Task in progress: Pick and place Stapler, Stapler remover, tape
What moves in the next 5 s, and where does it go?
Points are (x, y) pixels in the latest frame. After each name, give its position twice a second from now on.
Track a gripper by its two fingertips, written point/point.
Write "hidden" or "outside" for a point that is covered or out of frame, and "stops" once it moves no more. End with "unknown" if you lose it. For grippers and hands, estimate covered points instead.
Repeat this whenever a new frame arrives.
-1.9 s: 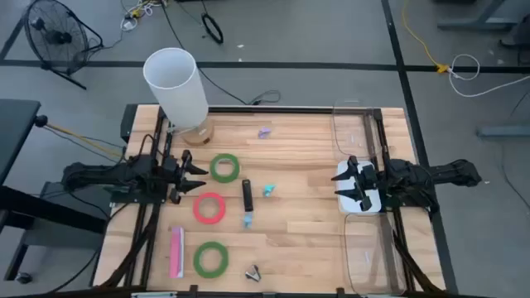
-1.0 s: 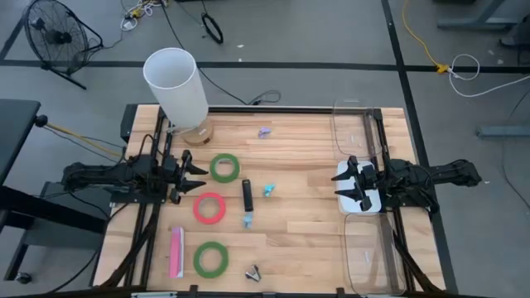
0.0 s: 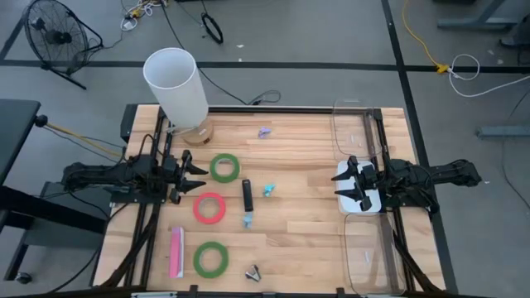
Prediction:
robot's left gripper: (208, 174)/(206, 183) (208, 173)/(205, 183) (205, 154)/(207, 164) (222, 165)/(223, 175) (225, 169)/(224, 178) (222, 171)/(222, 179) (223, 172)/(223, 181) (223, 177)/(223, 185) (224, 174)/(224, 183) (220, 172)/(221, 180) (221, 171)/(221, 180)

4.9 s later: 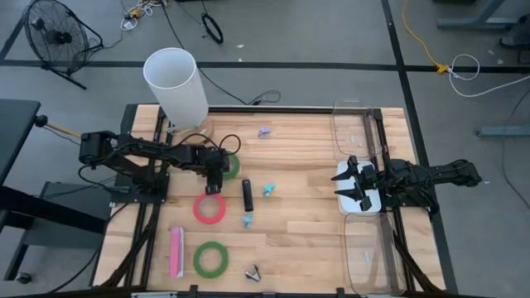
green tape roll: (224, 166) (222, 164) (232, 168) (255, 181) (275, 186) (283, 180) (285, 176) (286, 171) (287, 170) (287, 171) (289, 166)
robot's left gripper: (220, 171)/(221, 180) (222, 173)/(223, 177) (230, 177)/(230, 181) (253, 190)/(252, 195) (267, 201)/(264, 206) (275, 191)/(273, 196) (278, 187)/(276, 192) (279, 185)/(277, 190) (279, 185)/(277, 190) (279, 185)/(277, 190) (280, 178)/(278, 187)
robot's right gripper: (334, 191)/(331, 181) (334, 192)/(331, 181) (334, 192)/(331, 181) (334, 189)/(331, 178) (348, 170)/(345, 159) (346, 177)/(342, 166) (322, 173)/(320, 162) (293, 173)/(294, 157) (292, 162)/(296, 146) (290, 161)/(293, 148) (289, 153)/(290, 151)

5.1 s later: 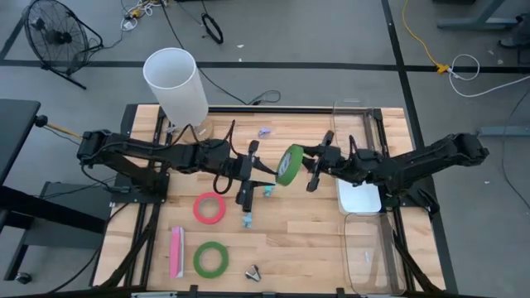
green tape roll: (290, 165) (331, 130) (354, 113) (357, 123) (356, 128) (356, 128) (354, 127) stops
robot's left gripper: (277, 175)/(275, 184) (251, 166)/(250, 174) (249, 166)/(249, 174) (249, 166)/(249, 174) (249, 166)/(249, 174) (249, 166)/(249, 174) (249, 166)/(248, 174) (247, 156)/(248, 164) (243, 138)/(245, 144) (249, 130)/(253, 137) (256, 126)/(262, 136)
robot's right gripper: (293, 150)/(294, 148) (342, 121)/(343, 120) (366, 109)/(368, 109) (369, 119)/(370, 118) (368, 123)/(370, 123) (363, 126)/(375, 121) (363, 125)/(375, 121) (331, 127)/(339, 122) (305, 136)/(311, 128) (294, 148)/(298, 138) (291, 151)/(295, 141)

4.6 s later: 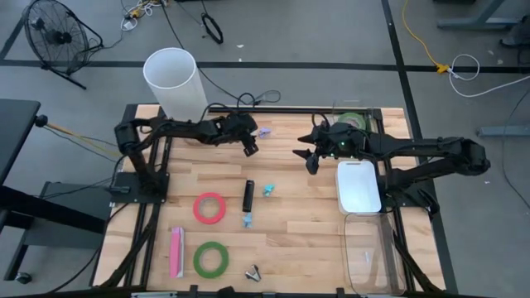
purple staple remover: (264, 132) (264, 132) (264, 132) (265, 130) (269, 140) (277, 159) (276, 165) (276, 164) (286, 165) (327, 171) hidden
robot's left gripper: (252, 129)/(256, 137) (257, 126)/(263, 136) (258, 125)/(264, 135) (264, 131)/(264, 131) (267, 141)/(267, 142) (273, 159)/(273, 160) (273, 165)/(273, 165) (274, 165)/(274, 165) (268, 161)/(269, 163) (245, 168)/(245, 170) (239, 174)/(239, 176)
robot's right gripper: (293, 151)/(298, 141) (290, 151)/(294, 141) (289, 151)/(293, 140) (289, 151)/(293, 140) (294, 158)/(298, 147) (281, 161)/(285, 150) (277, 168)/(279, 156) (274, 166)/(275, 159) (284, 162)/(284, 162) (337, 180)/(337, 180) (355, 187)/(355, 187)

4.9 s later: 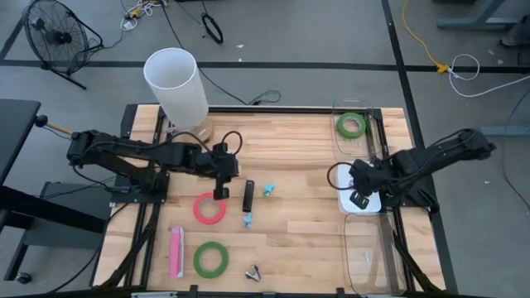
red tape roll: (209, 208) (209, 208) (209, 208) (209, 208) (209, 208) (208, 208) (206, 211) (211, 201) (240, 173) (265, 153) (278, 147)
robot's left gripper: (239, 174)/(239, 176) (238, 175)/(238, 176) (229, 178)/(229, 179) (210, 191)/(210, 194) (199, 190)/(202, 201) (198, 196)/(203, 206) (201, 200)/(202, 204) (208, 189)/(209, 193) (236, 152)/(238, 156) (255, 132)/(258, 137) (268, 131)/(271, 135)
robot's right gripper: (355, 187)/(355, 187) (359, 182)/(359, 182) (354, 182)/(362, 173) (347, 181)/(354, 173) (330, 183)/(335, 173) (324, 183)/(329, 173) (322, 181)/(326, 171) (320, 181)/(325, 171) (312, 181)/(316, 170) (308, 172)/(312, 161) (293, 165)/(299, 154)

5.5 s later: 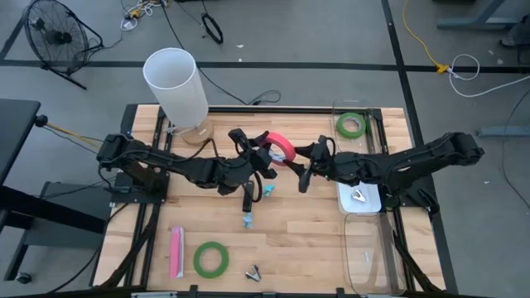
red tape roll: (279, 149) (281, 147) (325, 128) (351, 117) (361, 115) (356, 117) hidden hidden hidden hidden (354, 134)
robot's left gripper: (269, 134)/(272, 138) (268, 133)/(274, 140) (246, 132)/(252, 141) (233, 150)/(238, 159) (232, 158)/(237, 167) (229, 162)/(233, 172) (230, 165)/(234, 175) (230, 164)/(234, 173) (230, 163)/(234, 173) (232, 179)/(238, 188) (236, 186)/(244, 192)
robot's right gripper: (284, 160)/(289, 150) (285, 156)/(286, 152) (324, 136)/(327, 133) (360, 121)/(364, 120) (365, 119)/(369, 118) (363, 122)/(366, 120) (357, 128)/(365, 122) (352, 130)/(364, 122) (342, 127)/(350, 121) (315, 141)/(320, 135) (309, 148)/(314, 140)

